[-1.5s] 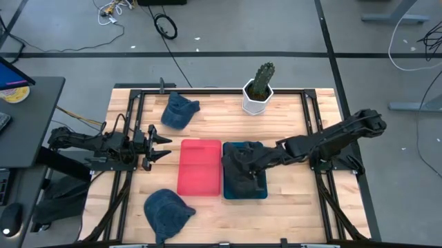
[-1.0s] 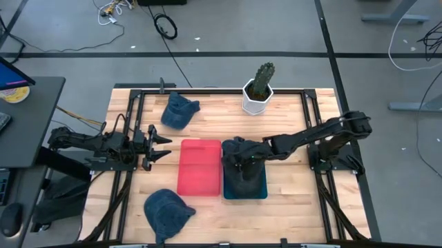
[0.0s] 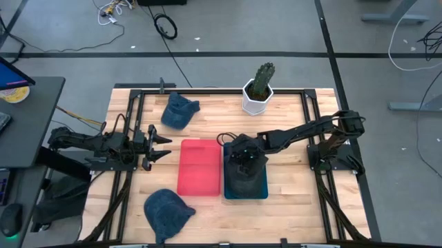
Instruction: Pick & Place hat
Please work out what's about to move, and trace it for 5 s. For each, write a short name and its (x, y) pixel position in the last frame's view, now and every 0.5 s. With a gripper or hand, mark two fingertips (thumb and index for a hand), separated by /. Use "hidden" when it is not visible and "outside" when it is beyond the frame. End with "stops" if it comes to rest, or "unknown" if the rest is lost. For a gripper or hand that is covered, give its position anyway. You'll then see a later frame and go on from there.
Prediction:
robot's left gripper: (172, 141)/(171, 151) (172, 141)/(171, 151) (172, 141)/(171, 151) (172, 141)/(171, 151) (172, 142)/(170, 150) (171, 139)/(170, 148) (170, 133)/(170, 141) (170, 132)/(169, 140) (170, 132)/(168, 140) (169, 127)/(168, 137) (171, 138)/(171, 149)
robot's right gripper: (232, 160)/(232, 158) (231, 154)/(231, 153) (238, 155)/(238, 154) (237, 152)/(237, 150) (254, 148)/(254, 146) (277, 143)/(277, 141) (292, 145)/(291, 143) (282, 145)/(282, 143) (277, 151)/(277, 149) stops

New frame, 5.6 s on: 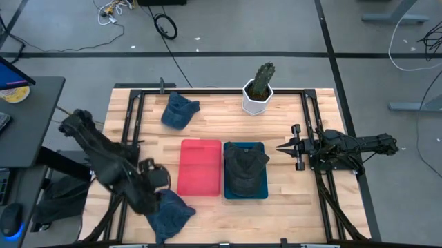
blue denim cap: (168, 215) (168, 215) (168, 215) (168, 215) (168, 215) (168, 215) (166, 218) (175, 206) (187, 190) (198, 173) (197, 165)
robot's left gripper: (163, 183)/(165, 195) (159, 210)/(162, 221) (167, 217)/(170, 228) (159, 204)/(165, 213) (160, 205)/(165, 214) (159, 206)/(164, 213) (159, 212)/(159, 212) (159, 209)/(159, 209) (182, 192)/(182, 192) (194, 167)/(194, 167) (199, 160)/(199, 160)

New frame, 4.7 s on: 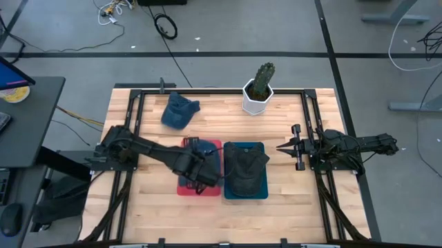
robot's left gripper: (198, 160)/(198, 160) (193, 159)/(193, 159) (199, 161)/(199, 161) (208, 161)/(208, 161) (205, 155)/(205, 159) (196, 141)/(197, 151) (194, 118)/(196, 127) (192, 118)/(193, 126) (183, 109)/(185, 117) (180, 103)/(181, 112) (174, 106)/(176, 114)

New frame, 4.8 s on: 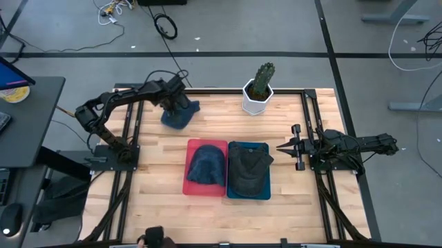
blue denim cap: (180, 111) (174, 109) (168, 107) (177, 126) (191, 149) (206, 168) stops
robot's left gripper: (175, 105)/(177, 114) (172, 113)/(172, 114) (165, 108)/(165, 108) (172, 126)/(172, 126) (185, 154)/(185, 154) (201, 170)/(201, 170) (206, 170)/(206, 170) (205, 171)/(206, 173) (205, 171)/(207, 181) stops

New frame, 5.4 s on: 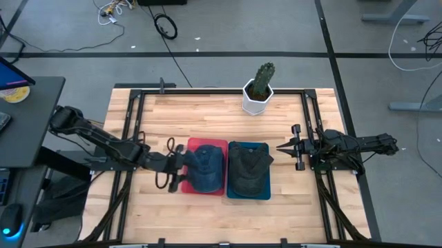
robot's left gripper: (198, 168)/(196, 178) (193, 168)/(193, 178) (185, 165)/(183, 176) (181, 163)/(177, 173) (181, 153)/(178, 161) (178, 147)/(176, 155) (177, 144)/(176, 153) (176, 141)/(177, 149) stops

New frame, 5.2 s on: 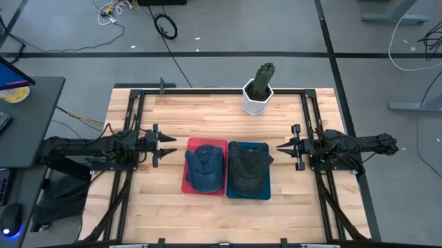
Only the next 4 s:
human hand: outside outside outside outside outside outside (0, 224)/(10, 213) (0, 213)/(14, 204) (0, 214)/(13, 205)

